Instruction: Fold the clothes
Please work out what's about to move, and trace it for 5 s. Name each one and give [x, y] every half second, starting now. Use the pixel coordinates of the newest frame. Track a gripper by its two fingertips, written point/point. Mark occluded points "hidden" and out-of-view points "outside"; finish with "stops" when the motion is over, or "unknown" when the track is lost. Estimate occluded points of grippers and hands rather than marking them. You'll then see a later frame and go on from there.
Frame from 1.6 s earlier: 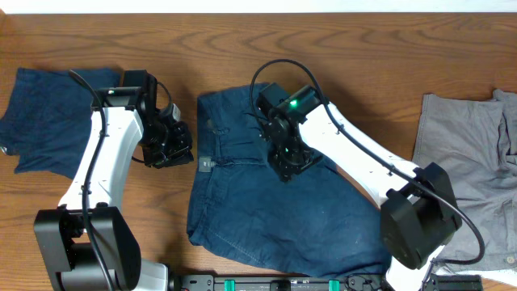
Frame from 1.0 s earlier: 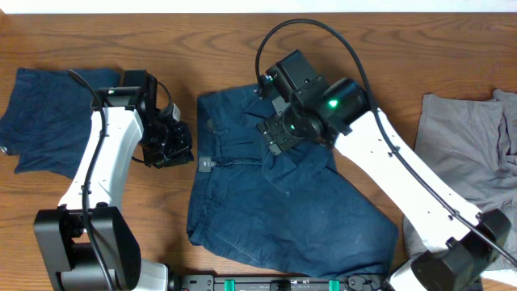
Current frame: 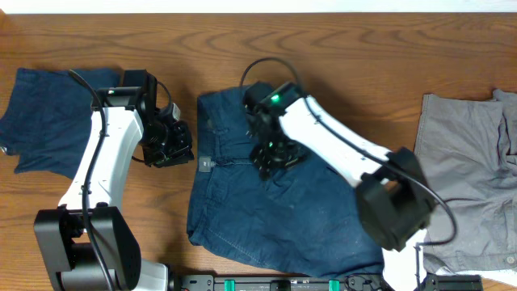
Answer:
navy blue shorts: [277, 198] [277, 198] [277, 197] [277, 197] [280, 189] [282, 181] [284, 175] [285, 174] [288, 171] stops
robot's left gripper: [188, 159]/[192, 157] [188, 159]/[193, 157] [188, 159]/[193, 157] [188, 159]/[193, 157] [188, 159]/[193, 157] [188, 159]/[193, 157] [187, 159]/[194, 156] [187, 158]/[194, 155] [187, 155]/[194, 152] [201, 148]/[217, 144] [222, 165]/[224, 165]
robot's right gripper: [263, 179]/[287, 168] [266, 154]/[291, 147] [260, 162]/[279, 159] [271, 160]/[274, 160] [295, 139]/[295, 139] [357, 41]/[385, 42] [337, 105]/[361, 105] [360, 136]/[360, 136] [385, 148]/[401, 153] [360, 145]/[382, 149] [359, 147]/[381, 151]

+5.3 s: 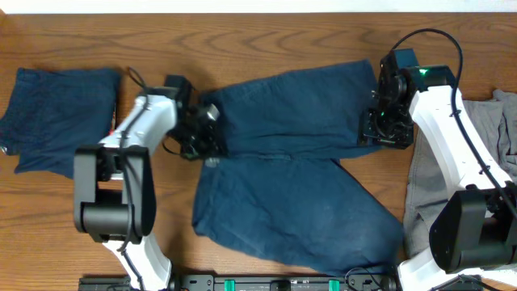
navy blue shorts: [291, 168] [267, 160] [261, 158] [259, 158] [278, 146] [285, 145] [285, 144] [285, 143] [293, 126] stops
robot's left gripper: [223, 153]/[224, 153] [199, 125]/[200, 124] [186, 130]/[187, 129] [183, 142]/[192, 136] [178, 168]/[194, 158] [175, 172]/[197, 160] [176, 171]/[197, 160] [176, 170]/[197, 160] [181, 170]/[202, 159] [192, 189]/[212, 178] [216, 187]/[221, 184]
robot's right gripper: [360, 140]/[382, 144] [377, 108]/[377, 108] [364, 127]/[364, 127] [356, 117]/[356, 117] [376, 95]/[387, 99] [377, 134]/[394, 139] [332, 169]/[359, 172] [345, 171]/[345, 171] [347, 126]/[372, 126] [388, 104]/[427, 123] [396, 119]/[435, 143]

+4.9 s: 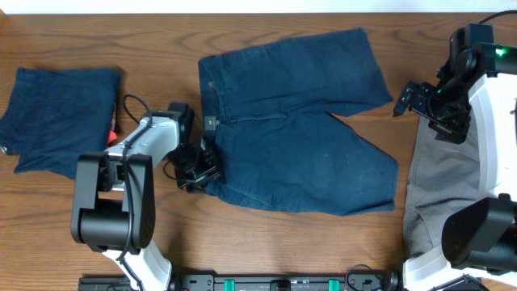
navy blue shorts: [293, 126] [294, 126] [294, 126] [294, 126] [294, 125] [290, 122] [284, 123] [285, 119] [278, 116] [263, 117] [259, 118]
robot's left gripper: [211, 191]/[224, 183] [216, 183]/[217, 182] [214, 177]/[214, 176] [214, 177]/[214, 177] [213, 178]/[214, 177] [212, 186]/[213, 185] [208, 188]/[208, 188] [198, 162]/[199, 161] [182, 142]/[183, 140] [170, 119]/[174, 110] [168, 110]/[175, 97]
robot's right gripper: [396, 115]/[435, 137] [390, 145]/[425, 174] [365, 191]/[395, 224] [350, 211]/[374, 243] [369, 208]/[372, 211] [383, 208]/[383, 208] [415, 156]/[415, 156] [402, 75]/[402, 75] [349, 53]/[349, 53] [321, 49]/[327, 49] [329, 66]/[347, 67]

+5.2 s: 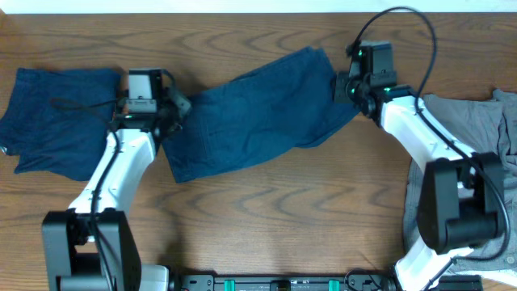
navy blue shorts: [260, 118] [264, 121] [281, 131] [287, 131] [290, 130] [291, 135] [271, 129] [257, 143] [259, 143] [262, 143] [273, 146]
robot's left gripper: [180, 113]/[189, 101] [182, 136]/[192, 125] [182, 158]/[203, 144] [171, 154]/[201, 135] [191, 161]/[211, 147] [204, 163]/[205, 163] [195, 132]/[196, 132] [202, 112]/[202, 111] [204, 113]/[204, 112] [206, 114]/[206, 114] [258, 114]/[259, 113]
robot's right gripper: [332, 86]/[344, 87] [345, 120]/[351, 121] [375, 140]/[377, 140] [383, 111]/[400, 115] [380, 112]/[397, 115] [360, 109]/[360, 109] [293, 138]/[293, 138] [229, 166]/[229, 166] [301, 130]/[301, 129] [333, 157]/[334, 156] [326, 153]/[327, 153]

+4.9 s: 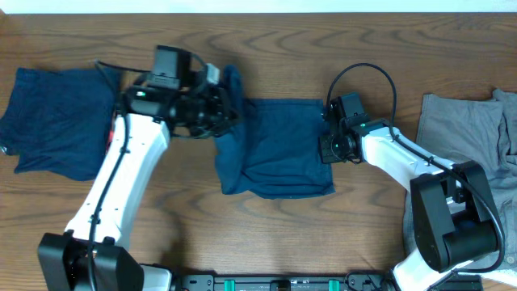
navy blue shorts: [271, 145] [280, 146] [282, 150] [282, 151] [282, 152] [288, 161] [321, 151] [329, 147] [329, 147] [256, 122] [166, 90]
robot's left gripper: [245, 117]/[246, 116] [286, 125]/[287, 124] [298, 133]/[305, 131] [249, 82]/[260, 78] [239, 101]/[250, 97] [231, 147]/[237, 146] [235, 165]/[237, 165] [251, 105]/[282, 103] [282, 123]/[306, 123] [304, 134]/[304, 134] [198, 78]/[199, 77]
robot's right gripper: [326, 153]/[327, 153] [324, 154]/[325, 154] [323, 159]/[327, 159] [369, 99]/[376, 100] [298, 156]/[304, 155] [304, 185]/[311, 185] [355, 131]/[370, 131] [349, 123]/[367, 123] [349, 129]/[368, 130] stops

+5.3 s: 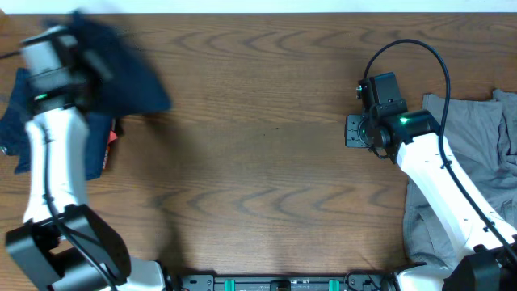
navy blue shorts: [111, 71] [99, 84] [87, 97] [79, 105] stops
folded navy garment: [61, 123] [55, 127] [48, 130] [44, 133] stops
robot's left gripper: [88, 70]/[89, 70] [12, 117]/[14, 115] [6, 123]/[11, 114] [15, 101]/[18, 97] [61, 125]/[62, 124] [71, 142]/[78, 128] [84, 106]/[98, 85] [187, 130]/[222, 122] [177, 177]/[217, 173] [159, 160]/[202, 159] [149, 172]/[194, 172]
robot's right gripper: [350, 131]/[368, 131] [350, 131]/[368, 131] [350, 131]/[368, 131] [350, 131]/[368, 131] [350, 132]/[369, 132] [351, 135]/[369, 135] [352, 128]/[372, 131] [369, 116]/[397, 129] [371, 160]/[405, 180] [397, 160]/[439, 172] [399, 178]/[442, 190]

